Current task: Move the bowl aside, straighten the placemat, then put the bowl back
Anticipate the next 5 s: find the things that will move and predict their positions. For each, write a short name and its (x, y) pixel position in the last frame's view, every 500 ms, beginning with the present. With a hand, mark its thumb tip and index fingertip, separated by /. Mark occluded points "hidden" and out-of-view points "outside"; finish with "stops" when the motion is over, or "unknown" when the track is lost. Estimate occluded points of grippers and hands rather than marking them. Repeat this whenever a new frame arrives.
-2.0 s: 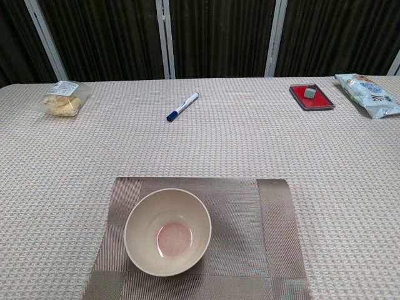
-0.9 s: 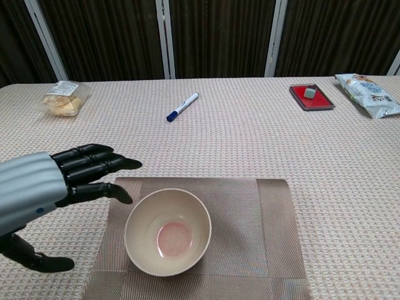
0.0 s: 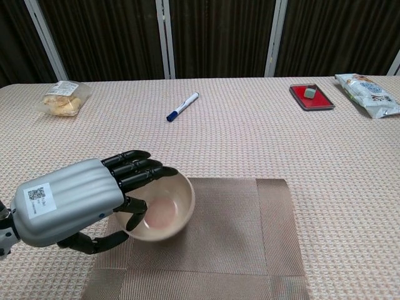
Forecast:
beige bowl: (154, 204) (111, 136) (48, 114) (36, 136) stops
left robot hand: (126, 235)/(129, 228) (91, 154)/(92, 144) (42, 125)/(40, 106) (28, 143)/(26, 92) (54, 223)/(90, 173) (71, 283)/(111, 237) (72, 296)/(116, 257) (75, 299)/(118, 264) (88, 299)/(121, 269) (93, 289)/(115, 273) (94, 286)/(105, 280)

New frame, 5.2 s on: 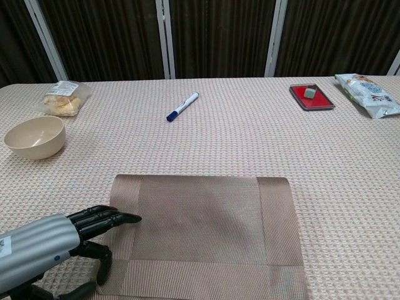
brown woven placemat: (199, 240) (199, 239) (197, 233) (196, 211) (197, 214) stops
left robot hand: (94, 286)/(101, 283) (99, 269)/(102, 266) (120, 190)/(124, 188) (134, 98)/(137, 94) (125, 89)/(119, 61) outside outside outside outside outside outside
right robot hand: outside outside outside outside outside outside outside (399, 209)/(352, 155) (351, 298)/(270, 235) (322, 299)/(255, 256) (307, 299)/(250, 255)

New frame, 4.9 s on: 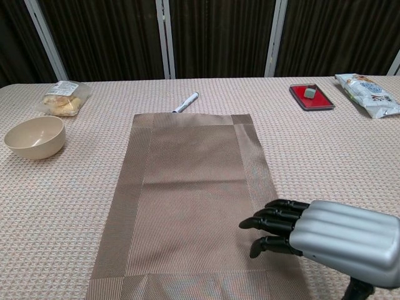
brown woven placemat: (197, 217) (196, 217) (194, 216) (194, 216) (194, 216) (195, 216) (214, 219) (257, 213) (271, 194) (258, 180) (248, 172)
white marker with blue cap: (183, 107) (183, 107) (183, 107) (183, 107) (183, 107) (183, 107) (183, 107) (183, 107) (183, 107) (180, 106) (175, 106)
right robot hand: (309, 299)/(252, 256) (297, 299)/(240, 253) (289, 299)/(236, 258) (297, 299)/(242, 264) (283, 298)/(231, 258) (275, 283)/(243, 259) (301, 265)/(285, 256) (363, 227)/(353, 225) (362, 174)/(345, 172) (344, 137)/(304, 121) (345, 116)/(280, 82)

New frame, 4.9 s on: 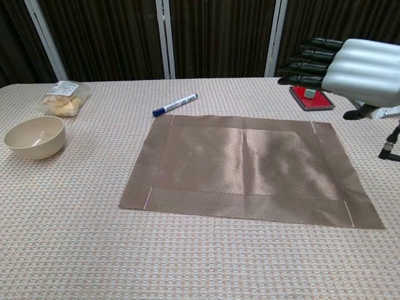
brown woven placemat: (248, 172) (248, 172) (248, 172) (248, 172) (248, 172) (248, 172) (245, 174) (232, 187) (211, 211) (192, 221) (184, 223)
left robot hand: outside outside (0, 147)/(33, 110) (93, 196)/(113, 166) (115, 212)/(134, 185) (129, 208)/(142, 190) (132, 200)/(142, 193) (117, 215)/(124, 216) (86, 257)/(94, 262) (58, 245)/(66, 251) (42, 257)/(71, 235)

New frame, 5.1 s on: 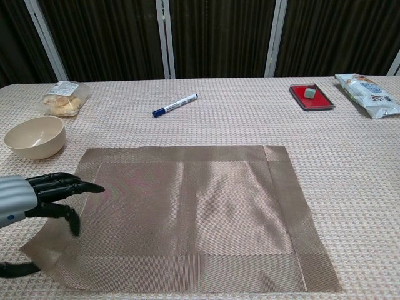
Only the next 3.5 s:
beige bowl: (35, 137) (35, 137) (35, 137) (37, 135) (36, 126) (107, 133) (160, 180) (157, 186)
left robot hand: (39, 267)/(76, 234) (2, 143)/(41, 102) (1, 160)/(22, 118) (21, 151)/(26, 139) (35, 138)/(31, 125) (94, 151)/(94, 136) (142, 198)/(150, 175) (108, 184)/(148, 103)

